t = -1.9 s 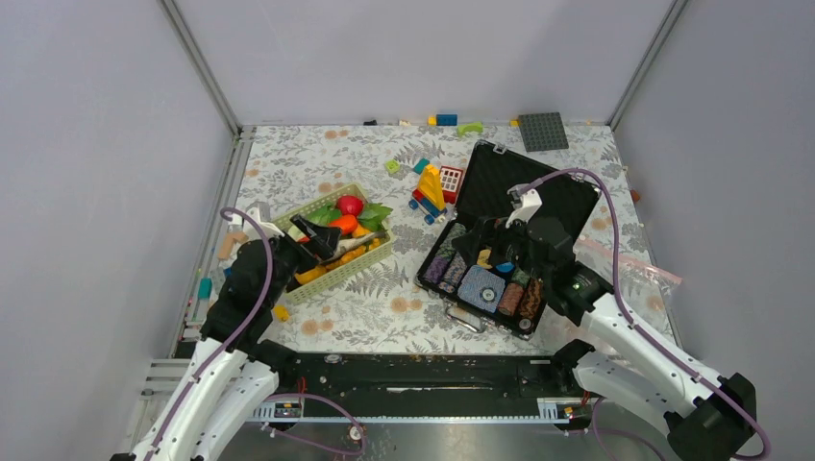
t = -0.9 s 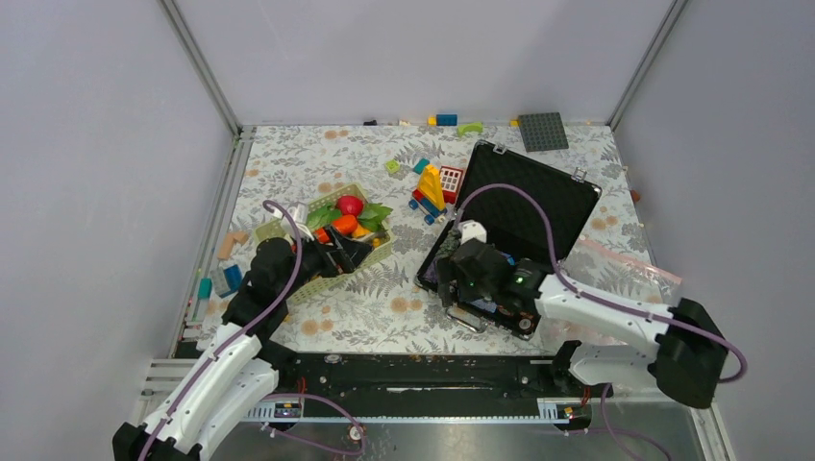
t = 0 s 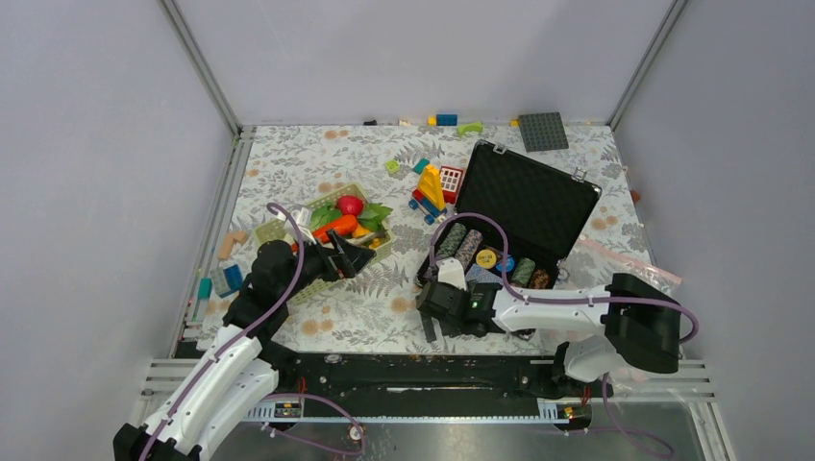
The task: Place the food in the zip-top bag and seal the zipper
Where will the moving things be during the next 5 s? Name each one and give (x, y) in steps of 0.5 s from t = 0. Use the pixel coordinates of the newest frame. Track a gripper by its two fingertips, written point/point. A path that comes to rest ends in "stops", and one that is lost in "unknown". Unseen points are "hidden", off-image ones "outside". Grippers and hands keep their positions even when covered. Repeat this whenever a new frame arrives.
black poker chip case: (508, 238) (515, 225) (524, 196) (540, 169) (548, 156) stops
robot's right gripper: (432, 329)/(466, 319) (435, 305)/(469, 305) (479, 263)/(512, 270) (489, 230)/(520, 239) (502, 193)/(532, 204) (549, 243)/(581, 262) (584, 281)/(608, 302) (592, 294)/(592, 294) (576, 283)/(576, 283) (556, 281)/(580, 302) (544, 289)/(570, 307)

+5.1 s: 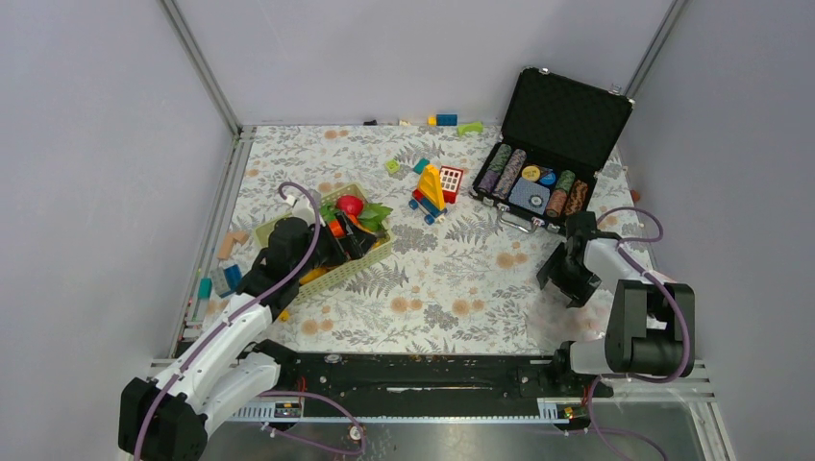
clear zip-top bag with pink zipper: (591, 312) (569, 307) (527, 300) (490, 303) (467, 307) (467, 307) (464, 307) (460, 308) (459, 306) (444, 266) (431, 259)
robot's left gripper: (348, 244)/(376, 237) (349, 245)/(376, 238) (347, 245)/(375, 238) (347, 244)/(374, 237) (347, 244)/(374, 237) (348, 245)/(375, 239) (348, 247)/(374, 240) (348, 249)/(374, 242) (349, 243)/(375, 237) (352, 227)/(376, 226) (387, 255)/(402, 269)
robot's right gripper: (543, 288)/(567, 305) (518, 278)/(547, 295) (469, 265)/(496, 278) (426, 303)/(453, 300) (439, 267)/(470, 262) (493, 253)/(524, 264) (484, 248)/(510, 255) (492, 255)/(492, 255) (469, 237)/(469, 237) (455, 209)/(455, 209) (439, 212)/(439, 212)

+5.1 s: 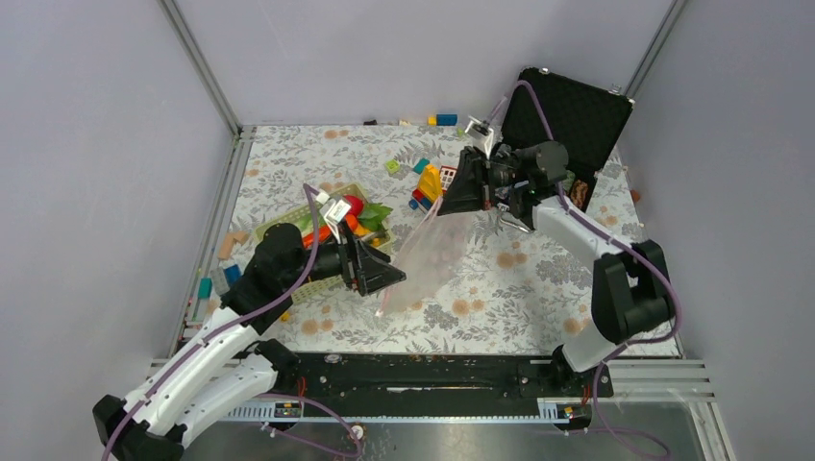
clear zip-top bag with pink zipper: (429, 259) (420, 261) (418, 262) (418, 261) (418, 260) (418, 261) (417, 259) (427, 253) (422, 255) (406, 252) (414, 252)
robot's left gripper: (390, 257)/(405, 272) (377, 245)/(399, 256) (374, 237)/(396, 251) (378, 233)/(402, 246) (374, 232)/(399, 244) (370, 233)/(394, 247) (373, 237)/(397, 248) (384, 243)/(401, 248) (393, 248)/(393, 248) stops
robot's right gripper: (434, 213)/(434, 213) (424, 219)/(424, 219) (420, 219)/(420, 219) (417, 220)/(417, 220) (416, 221)/(416, 221) (415, 223)/(415, 223) (415, 223)/(415, 223) (412, 222)/(412, 222) (417, 203)/(397, 183) (425, 203)/(416, 171) (465, 127)/(500, 116)

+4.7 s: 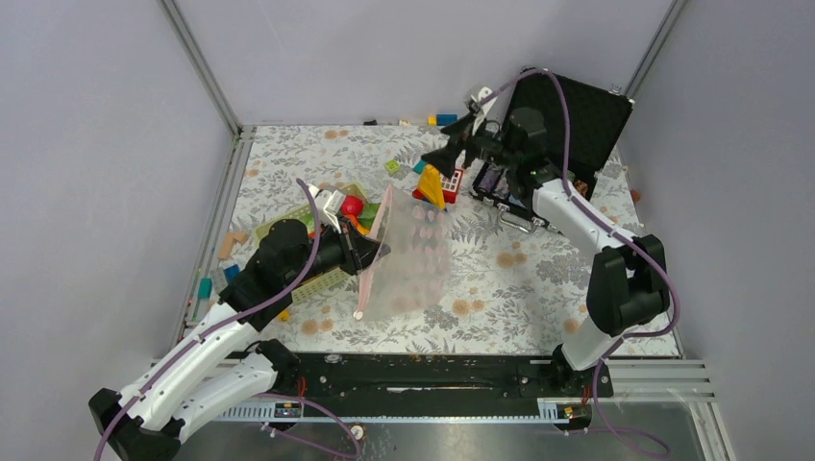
clear zip-top bag with pink zipper: (406, 253) (420, 251) (440, 248) (456, 248) (466, 252) (456, 239) (446, 232) (445, 233) (465, 236) (490, 253) (504, 264)
robot's left gripper: (389, 247)/(389, 247) (394, 244)/(395, 244) (418, 234)/(418, 234) (437, 233)/(438, 233) (445, 235)/(446, 235) (442, 229)/(443, 229) (437, 204)/(438, 204) (409, 214)/(410, 214) (437, 222)/(437, 223) (437, 236)/(467, 250) (389, 218)/(425, 229)
robot's right gripper: (423, 156)/(441, 131) (474, 157)/(509, 151) (469, 207)/(499, 207) (442, 215)/(473, 217) (436, 210)/(468, 214) (453, 222)/(478, 225) (456, 220)/(464, 221) (480, 242)/(480, 242) (522, 233)/(522, 233) (519, 246)/(519, 246) (502, 245)/(502, 245)

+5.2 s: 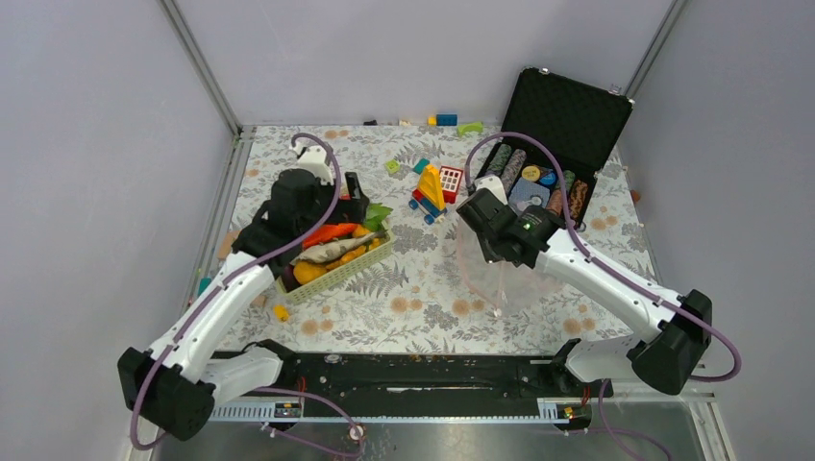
clear zip-top bag with pink zipper: (503, 264) (502, 264) (502, 265) (502, 265) (502, 265) (502, 265) (502, 265) (497, 261) (474, 259) (463, 257) (456, 257)
orange toy carrot with green leaves: (344, 225) (342, 226) (340, 227) (338, 228) (336, 229) (334, 227) (330, 220) (329, 209) (362, 200) (404, 193) (436, 193)
robot's left gripper: (332, 198)/(369, 200) (334, 213)/(362, 221) (342, 216)/(359, 222) (333, 221)/(352, 227) (334, 223)/(350, 228) (329, 216)/(345, 220) (324, 210)/(340, 213) (321, 197)/(338, 196) (350, 189)/(362, 189) (401, 178)/(407, 185) (431, 177)/(434, 188)
robot's right gripper: (498, 247)/(498, 247) (496, 250)/(496, 250) (496, 251)/(496, 251) (496, 252)/(496, 252) (496, 252)/(496, 252) (496, 251)/(496, 251) (497, 250)/(497, 250) (484, 246)/(484, 246) (454, 242)/(454, 242) (441, 242)/(441, 242) (436, 241)/(436, 241)

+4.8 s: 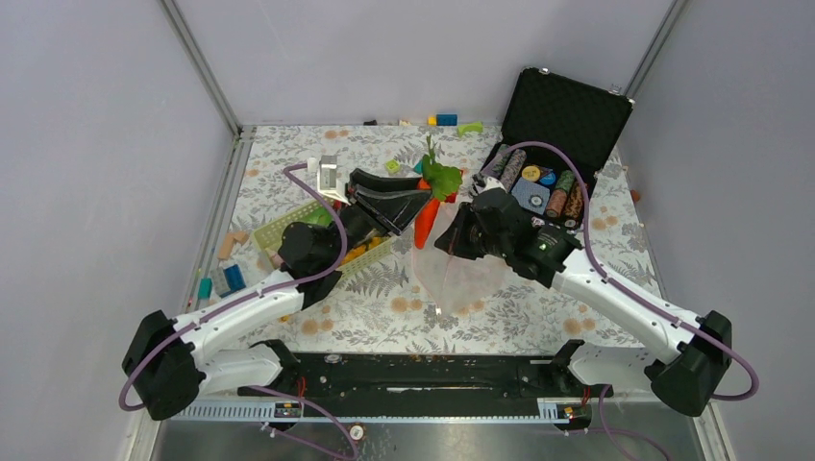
clear zip-top bag with pink zipper: (457, 257) (455, 257) (454, 262) (454, 268) (454, 257) (489, 251) (503, 254) (492, 261) stops
orange toy carrot with green leaves: (434, 192) (439, 196) (439, 231) (438, 266) (442, 274) (488, 276) (514, 279) stops
robot's left gripper: (429, 180)/(433, 189) (434, 181)/(439, 192) (438, 199)/(445, 210) (427, 210)/(444, 233) (413, 207)/(434, 230) (357, 208)/(391, 207) (343, 214)/(378, 212) (363, 228)/(386, 236) (369, 230)/(380, 234) (366, 230)/(380, 236) (368, 228)/(374, 230)
robot's right gripper: (437, 243)/(437, 243) (439, 239)/(439, 239) (436, 241)/(436, 241) (436, 241)/(436, 241) (442, 239)/(442, 239) (507, 229)/(507, 229) (488, 237)/(488, 237) (469, 243)/(469, 243) stops

